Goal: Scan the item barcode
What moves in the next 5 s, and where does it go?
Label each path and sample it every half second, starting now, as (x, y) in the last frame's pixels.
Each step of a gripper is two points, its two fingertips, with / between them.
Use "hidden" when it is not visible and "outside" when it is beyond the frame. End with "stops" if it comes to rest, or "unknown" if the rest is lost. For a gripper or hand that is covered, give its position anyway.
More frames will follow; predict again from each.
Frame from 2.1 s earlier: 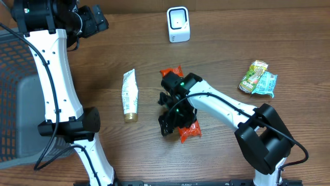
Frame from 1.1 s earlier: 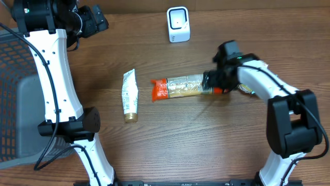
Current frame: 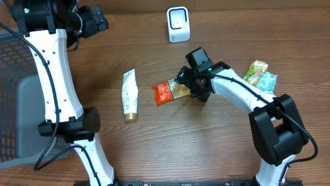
spaghetti packet with orange ends: (188, 84) (187, 84) (186, 89) (186, 93) (186, 98) (185, 98) (185, 99) (185, 99) (187, 96) (195, 83) (192, 83)
robot's right gripper: (178, 81)/(197, 95) (179, 83)/(191, 92) (183, 93)/(185, 93) (203, 97)/(204, 97) (187, 103)/(191, 101) (171, 100)/(192, 93) (183, 97)/(202, 93) (185, 115)/(197, 112) (188, 115)/(189, 115) (201, 99)/(203, 98) (182, 106)/(193, 99)

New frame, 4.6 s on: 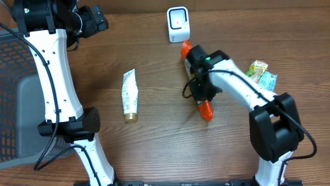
spaghetti packet with orange ends: (196, 81) (191, 84) (185, 87) (184, 87) (186, 86) hidden hidden hidden (202, 14) stops
robot's right gripper: (202, 98)/(203, 97) (179, 106)/(191, 100) (181, 93)/(202, 86) (175, 104)/(195, 96) (187, 105)/(199, 99) (183, 102)/(187, 101) (187, 50)/(191, 48) (197, 15)/(200, 12) (208, 21)/(210, 18) (214, 22)/(216, 19) (214, 23)/(216, 20)

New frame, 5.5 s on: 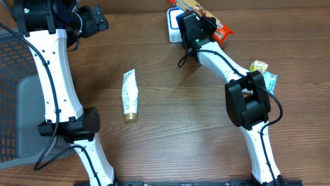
spaghetti packet with orange ends: (199, 14) (199, 14) (206, 20) (229, 37) (265, 63) (276, 73) (280, 79) stops
white tube with gold cap: (130, 96) (130, 96) (130, 96) (130, 96) (130, 96) (130, 96) (130, 96) (130, 96) (130, 96) (134, 96) (145, 95)
robot's right gripper: (212, 23)/(214, 21) (211, 24)/(213, 21) (197, 31)/(200, 28) (239, 41)/(243, 42) (258, 74)/(260, 76) (268, 74)/(276, 90) (247, 46)/(259, 55) (153, 70)/(170, 68) (126, 98)/(146, 91) (128, 102)/(142, 96) (143, 101)/(146, 100)

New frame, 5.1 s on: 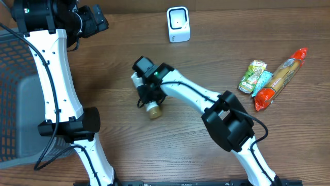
white tube with gold cap: (146, 95) (173, 93) (177, 96) (176, 106) (176, 113) (176, 113) (174, 111) (172, 107) (169, 104) (167, 101) (164, 99)
robot's right gripper: (148, 100)/(151, 99) (180, 102)/(189, 93) (160, 80)/(172, 68) (152, 92)/(165, 88) (163, 110)/(176, 105) (185, 82)/(198, 79) (188, 103)/(197, 101) (191, 119)/(191, 119) (194, 111)/(195, 111) (175, 90)/(179, 87) (175, 91)/(175, 91)

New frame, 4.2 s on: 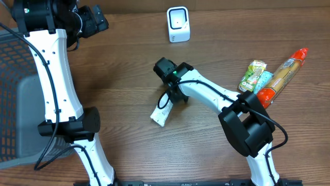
white tube with gold cap: (168, 102) (165, 100) (162, 98) (167, 98) (173, 97) (175, 95) (174, 95) (174, 95) (171, 94) (168, 93) (169, 91)
robot's right gripper: (181, 96)/(185, 94) (171, 90)/(177, 87) (165, 98)/(165, 98) (158, 102)/(159, 102) (150, 107)/(161, 106) (162, 83)/(181, 75) (173, 103)/(185, 97) (174, 103)/(182, 99) (172, 103)/(174, 102) (163, 100)/(165, 100) (172, 96)/(180, 94)

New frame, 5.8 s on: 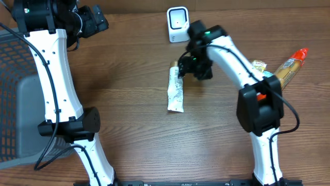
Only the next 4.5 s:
white tube with gold cap: (175, 87) (175, 87) (175, 91) (179, 74) (182, 57) (185, 40) (188, 23) (191, 5) (194, 11) (192, 13)
robot's right gripper: (179, 79)/(197, 80) (172, 99)/(183, 102) (174, 103)/(175, 103) (183, 75)/(184, 74) (179, 70)/(180, 70) (197, 52)/(198, 52) (202, 21)/(203, 20) (203, 7)/(204, 6) (205, 11)/(205, 10) (203, 12)/(204, 11)

